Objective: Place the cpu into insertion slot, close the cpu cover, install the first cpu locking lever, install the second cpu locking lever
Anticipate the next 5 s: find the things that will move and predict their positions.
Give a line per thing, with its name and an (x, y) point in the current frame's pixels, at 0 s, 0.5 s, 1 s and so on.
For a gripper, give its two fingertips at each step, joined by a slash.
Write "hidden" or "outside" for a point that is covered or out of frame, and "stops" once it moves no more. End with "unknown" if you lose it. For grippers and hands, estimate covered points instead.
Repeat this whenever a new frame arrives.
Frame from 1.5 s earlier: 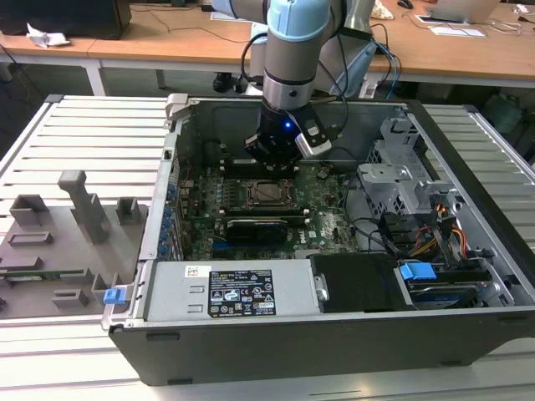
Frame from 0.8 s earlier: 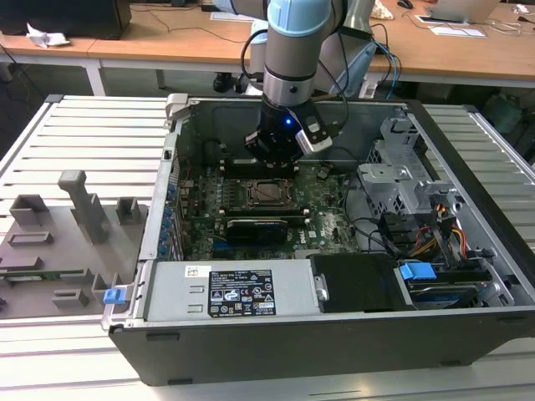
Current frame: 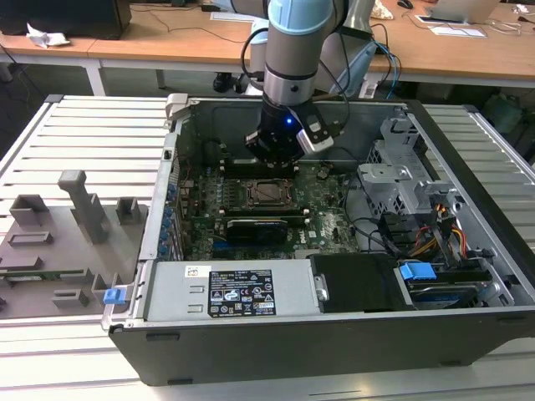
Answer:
gripper: (276, 176)/(276, 176) (276, 177)/(276, 177) (276, 178)/(276, 178) (277, 180)/(276, 180) (277, 180)/(277, 180) (278, 170)/(278, 170) (279, 172)/(278, 172) (280, 179)/(279, 179) (281, 188)/(280, 188) (281, 194)/(281, 194) (279, 199)/(279, 199)

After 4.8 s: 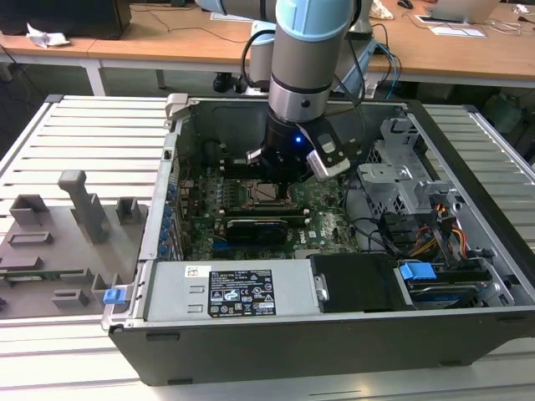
metal CPU locking lever: (281, 198) (277, 199) (274, 201) (271, 202) (269, 204) stops
gripper: (282, 198)/(281, 198) (274, 199)/(274, 199) (263, 200)/(263, 200) (260, 203)/(259, 203) (257, 204)/(257, 204) (253, 203)/(253, 203) (252, 206)/(251, 206) stops

